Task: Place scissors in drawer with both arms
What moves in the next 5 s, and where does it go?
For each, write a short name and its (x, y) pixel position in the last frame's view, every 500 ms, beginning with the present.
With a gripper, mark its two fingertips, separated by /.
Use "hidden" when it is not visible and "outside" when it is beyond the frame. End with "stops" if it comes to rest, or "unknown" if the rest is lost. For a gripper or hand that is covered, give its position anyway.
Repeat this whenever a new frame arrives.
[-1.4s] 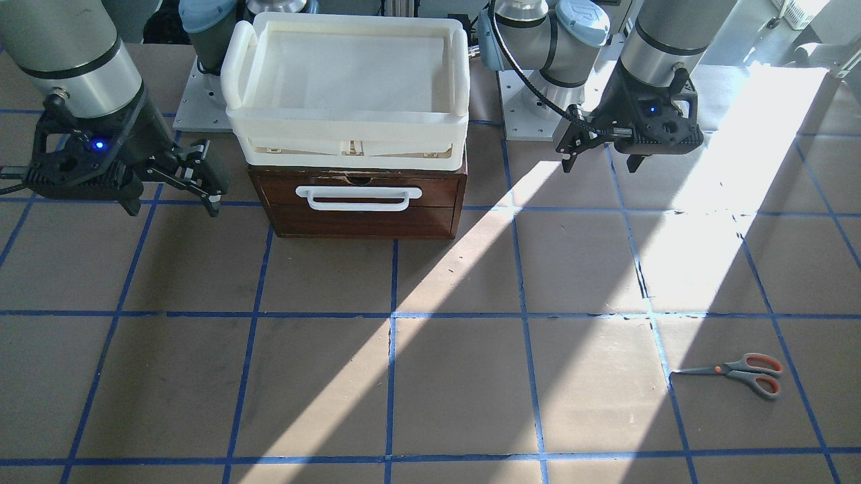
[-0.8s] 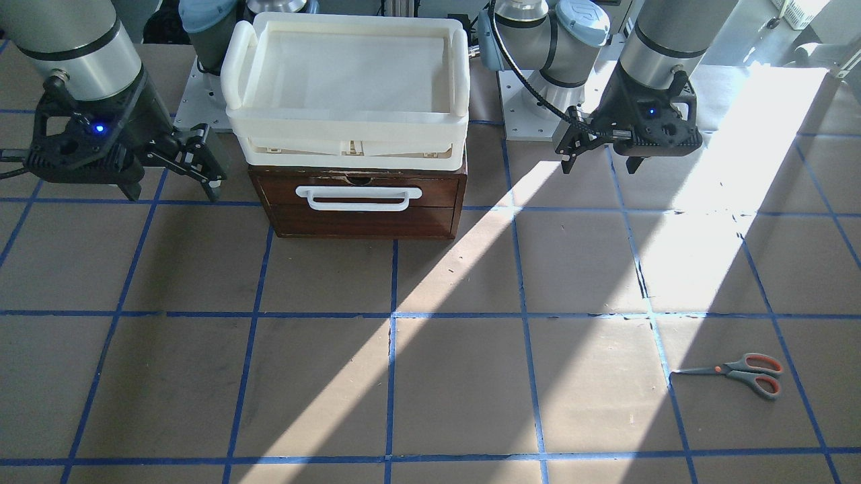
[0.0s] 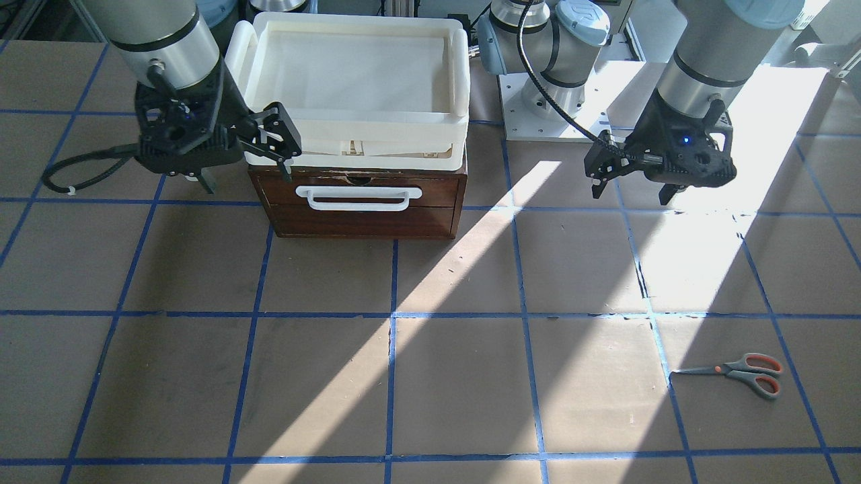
robot's left gripper: (654, 200)/(593, 194) (714, 241)/(653, 219) (751, 281)/(694, 246) (773, 311)/(727, 268) (773, 348)/(737, 301) (772, 381)/(747, 333) (757, 395)/(739, 350) (747, 394)/(731, 350) (738, 393)/(723, 352) (734, 389)/(723, 358) (731, 384)/(725, 367)
robot's right gripper: (284, 178)/(214, 188) (367, 175)/(314, 208) (351, 187)/(315, 232) (346, 191)/(331, 242) (362, 195)/(355, 247) (361, 193)/(356, 244) (356, 195)/(351, 245) (355, 200)/(348, 249) (352, 205)/(345, 254) (355, 212)/(348, 261) (357, 225)/(350, 275)

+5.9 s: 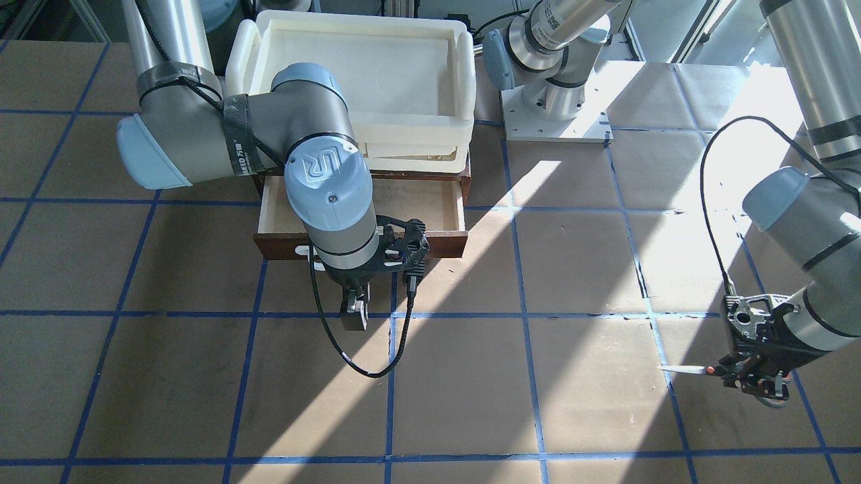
scissors with orange-grey handles: (739, 374) (735, 367) (731, 361) (728, 360) (725, 359) (723, 360) (721, 360) (719, 360) (719, 360) (708, 358) (692, 355)
wooden drawer with white handle: (362, 214) (360, 215) (359, 215) (359, 215) (359, 216) (358, 224) (358, 229) (358, 234) stops
robot's left gripper: (726, 385)/(722, 367) (719, 375)/(715, 356) (719, 371)/(715, 352) (716, 370)/(712, 351) (712, 369)/(709, 351) (710, 370)/(707, 352) (708, 371)/(705, 352) (707, 371)/(704, 352) (706, 371)/(703, 353) (705, 371)/(702, 352) (667, 361)/(664, 341)
robot's right gripper: (363, 261)/(358, 314) (354, 275)/(348, 330) (346, 275)/(338, 331) (354, 261)/(346, 315) (357, 269)/(349, 322) (356, 280)/(349, 334) (353, 291)/(347, 345) (356, 301)/(349, 357) (350, 306)/(343, 362) (315, 282)/(296, 342) (164, 214)/(107, 267)

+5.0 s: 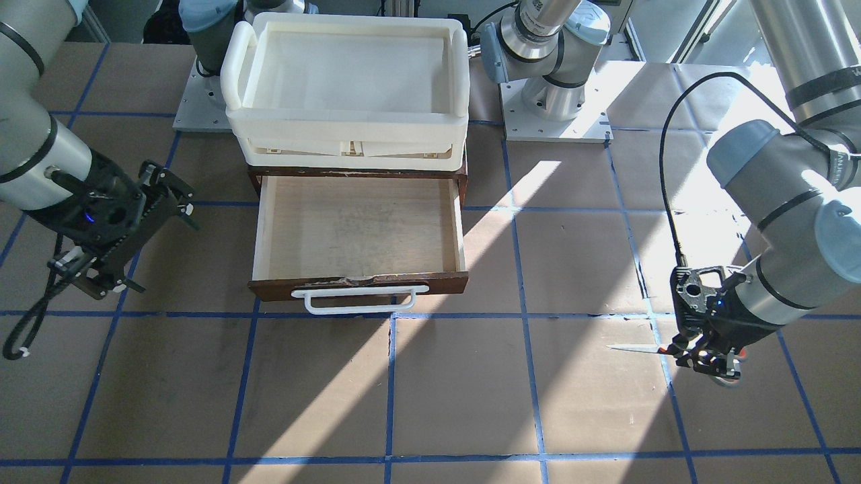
scissors with orange-grey handles: (691, 355) (607, 321) (522, 287) (449, 256) (423, 240) (408, 232) (403, 230) (398, 229) (398, 240) stops
robot's left gripper: (662, 360)/(659, 340) (580, 327)/(577, 307) (497, 290)/(495, 271) (440, 263)/(438, 245) (411, 248)/(410, 230) (396, 235)/(395, 217) (391, 235)/(389, 217) (392, 235)/(391, 219) (390, 241)/(388, 220) (396, 241)/(385, 202) (441, 233)/(396, 193)
robot's right gripper: (156, 211)/(98, 262) (104, 166)/(22, 187) (155, 160)/(76, 167) (207, 155)/(131, 157) (234, 144)/(158, 143) (231, 121)/(154, 119) (227, 102)/(148, 100) (229, 106)/(151, 104) stops

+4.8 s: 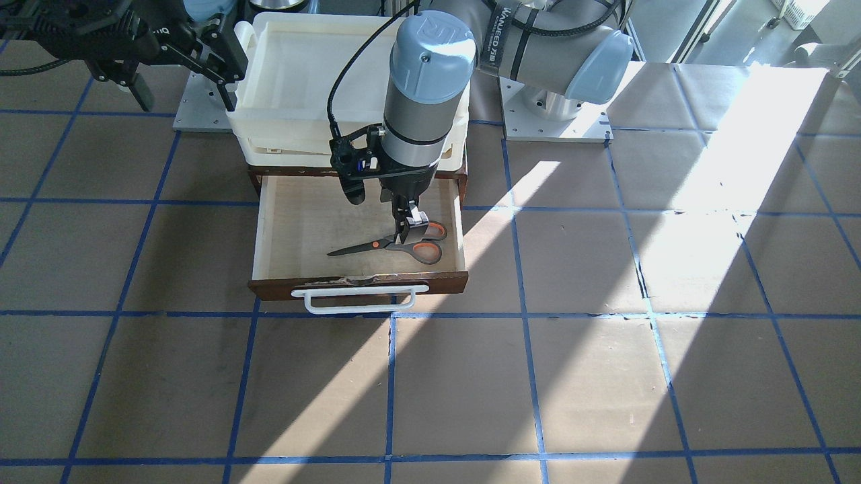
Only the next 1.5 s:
robot's left gripper: (407, 233)/(384, 196) (493, 234)/(435, 203) (608, 216)/(540, 206) (639, 192)/(574, 191)

